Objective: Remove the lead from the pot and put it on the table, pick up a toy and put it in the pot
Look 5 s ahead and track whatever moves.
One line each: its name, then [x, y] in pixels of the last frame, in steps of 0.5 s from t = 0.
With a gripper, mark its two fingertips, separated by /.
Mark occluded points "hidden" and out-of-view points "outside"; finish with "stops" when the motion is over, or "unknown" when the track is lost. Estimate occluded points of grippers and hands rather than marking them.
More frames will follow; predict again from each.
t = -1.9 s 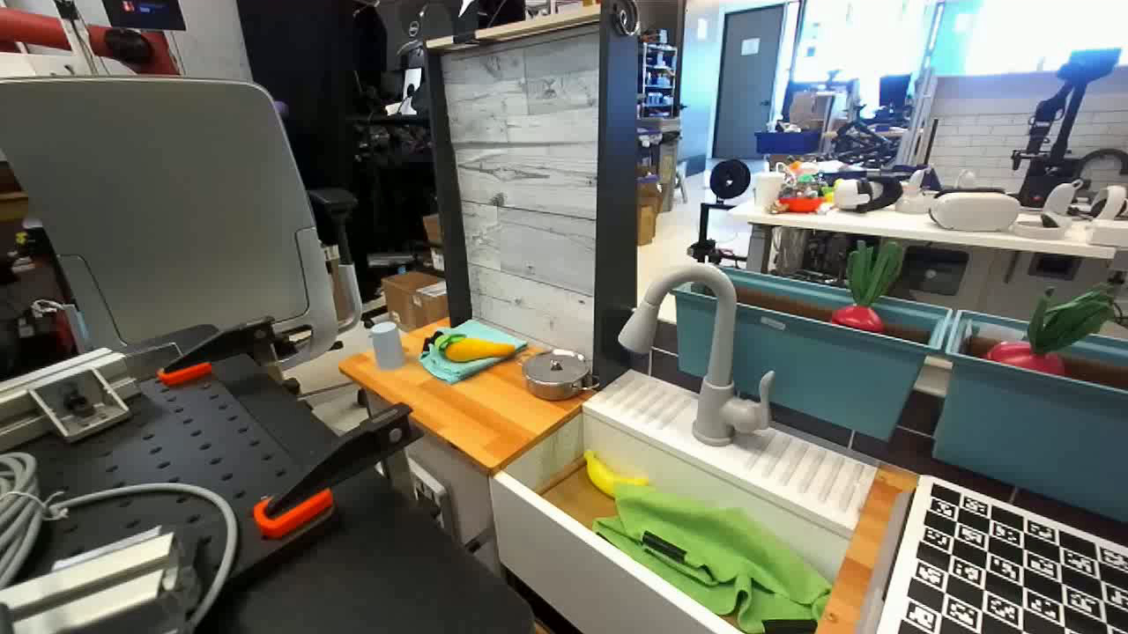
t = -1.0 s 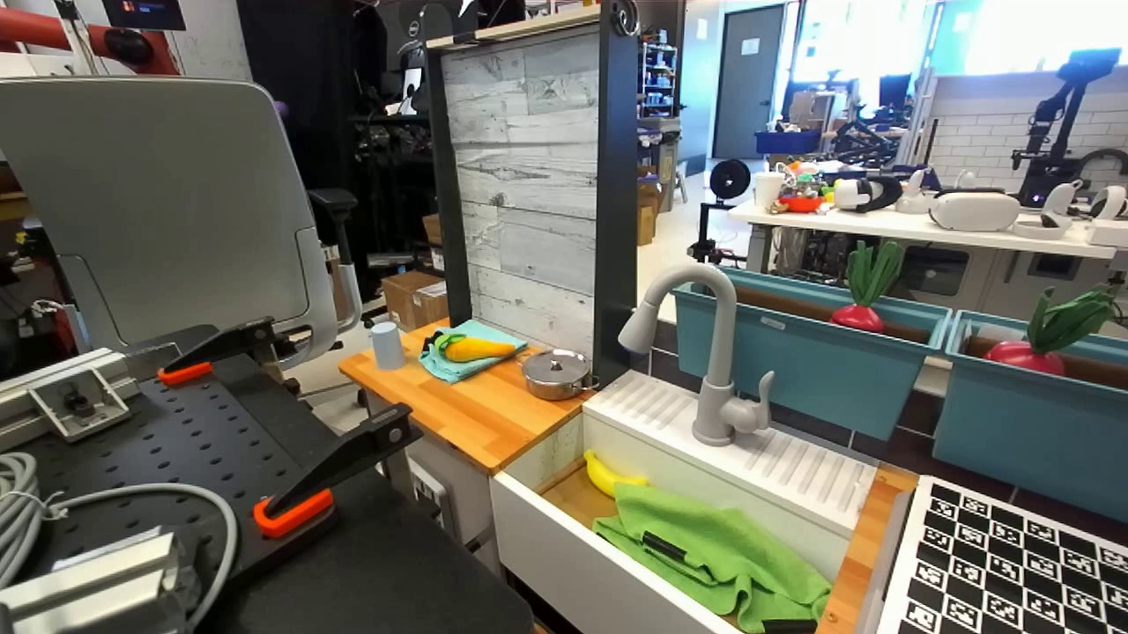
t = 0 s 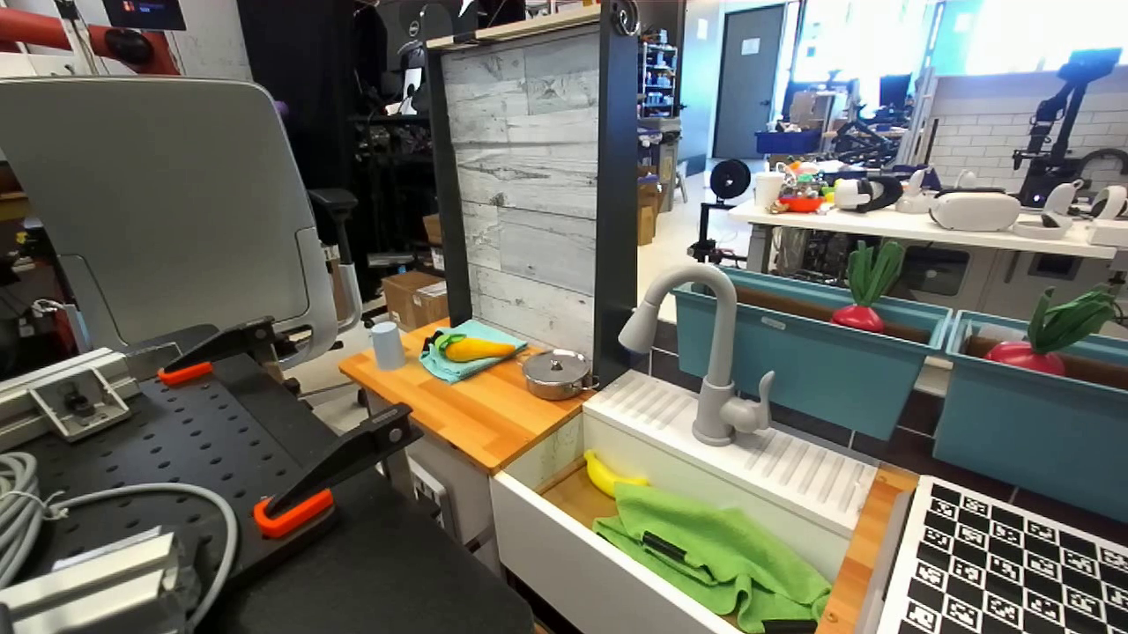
gripper: outside outside/[247, 17] [415, 160]/[370, 152] [469, 257]/[433, 234] [514, 320]/[484, 291] [537, 353]/[514, 321] [552, 370]/[534, 338] [555, 378]/[539, 348] [553, 381]/[543, 362] [546, 372]/[544, 367] [544, 370]/[543, 369]

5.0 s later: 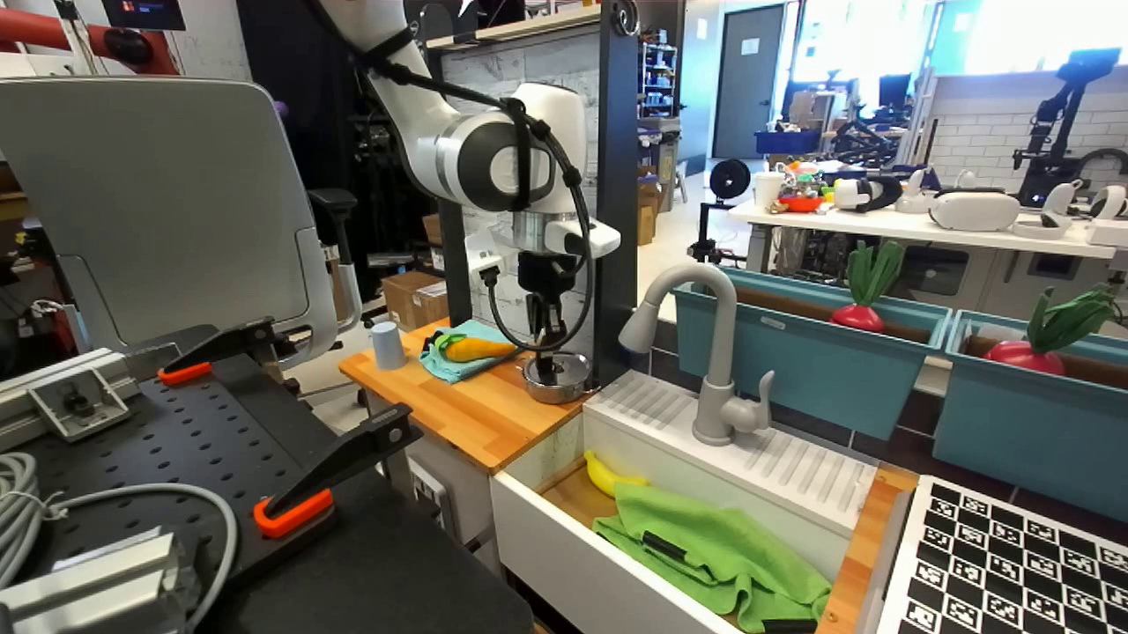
silver pot lid: [555, 370] [553, 366] [553, 366] [554, 367] [555, 369] [555, 370] [546, 351] [502, 360] [486, 378] [491, 392] [496, 406]
gripper: [544, 370]/[543, 369] [551, 377]/[544, 360] [559, 377]/[545, 348] [559, 378]/[549, 353] [558, 375]/[555, 367] [558, 374]/[556, 368] [554, 351]/[550, 345] [500, 353]/[495, 347] [472, 391]/[466, 385] [471, 414]/[465, 408] [495, 408]/[488, 403]

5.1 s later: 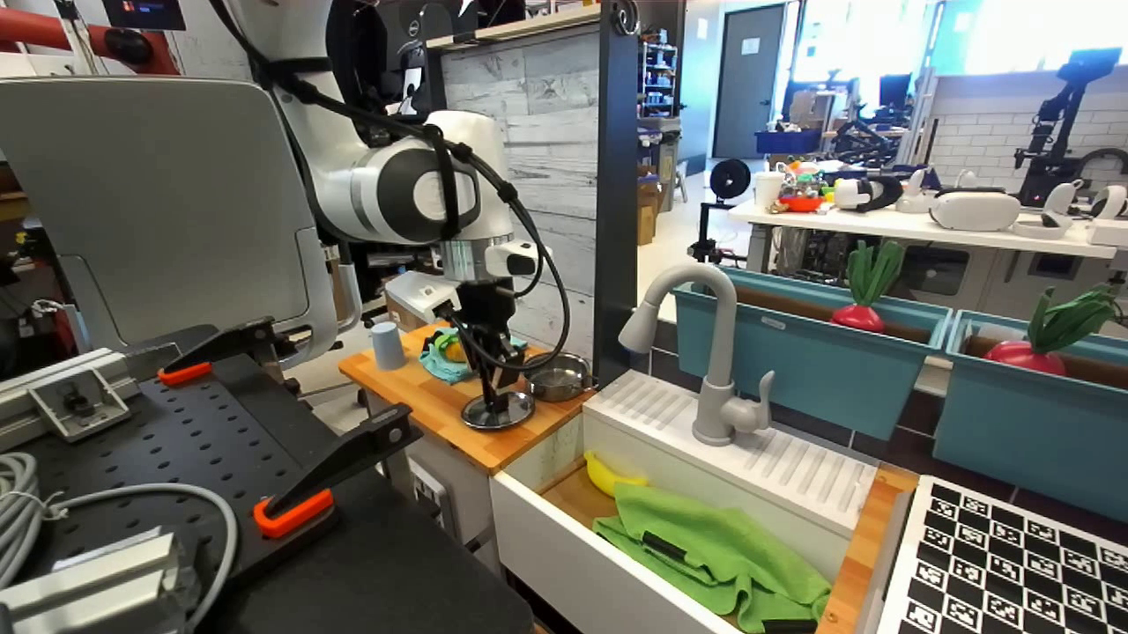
gripper: [499, 407]/[492, 402] [509, 412]/[492, 401] [500, 396]/[469, 377] [500, 335]/[474, 313] [501, 325]/[481, 299] [484, 342]/[468, 317] [477, 358]/[461, 333] [478, 360]/[466, 342] [475, 352]/[472, 348] [465, 350]/[463, 348] [467, 340]/[466, 337]

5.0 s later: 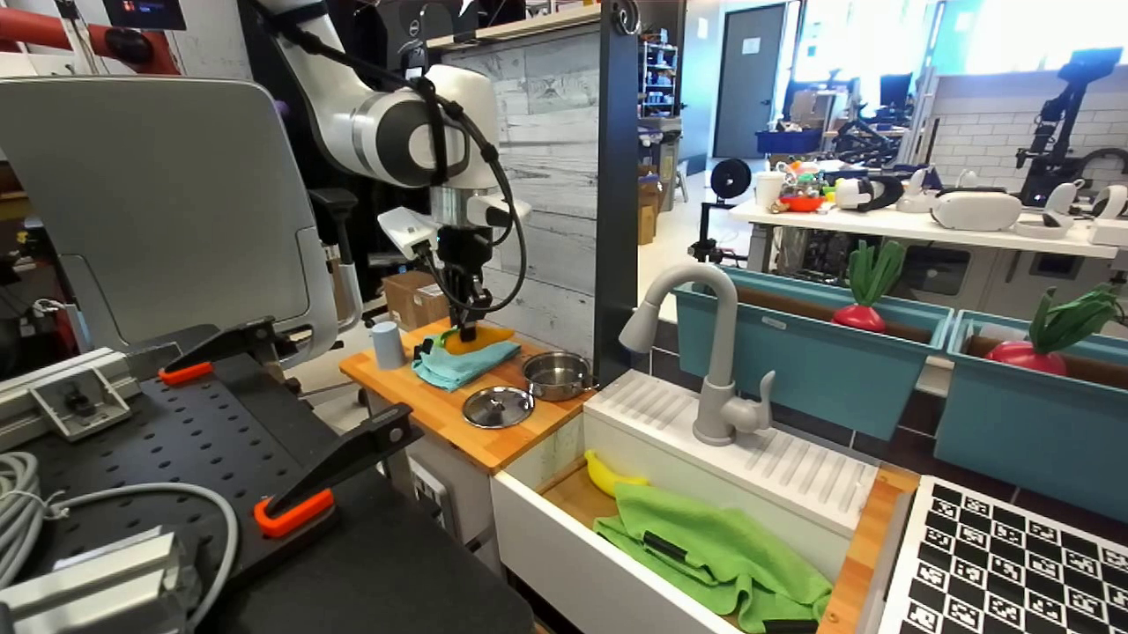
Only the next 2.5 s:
orange plush carrot toy: [474, 338] [517, 335] [545, 339] [554, 354] [552, 366] [552, 366]
gripper: [467, 340]/[466, 337] [513, 334]/[511, 332] [543, 339]/[541, 336] [551, 355]/[549, 352] [549, 372]/[547, 367] [550, 375]/[538, 353]

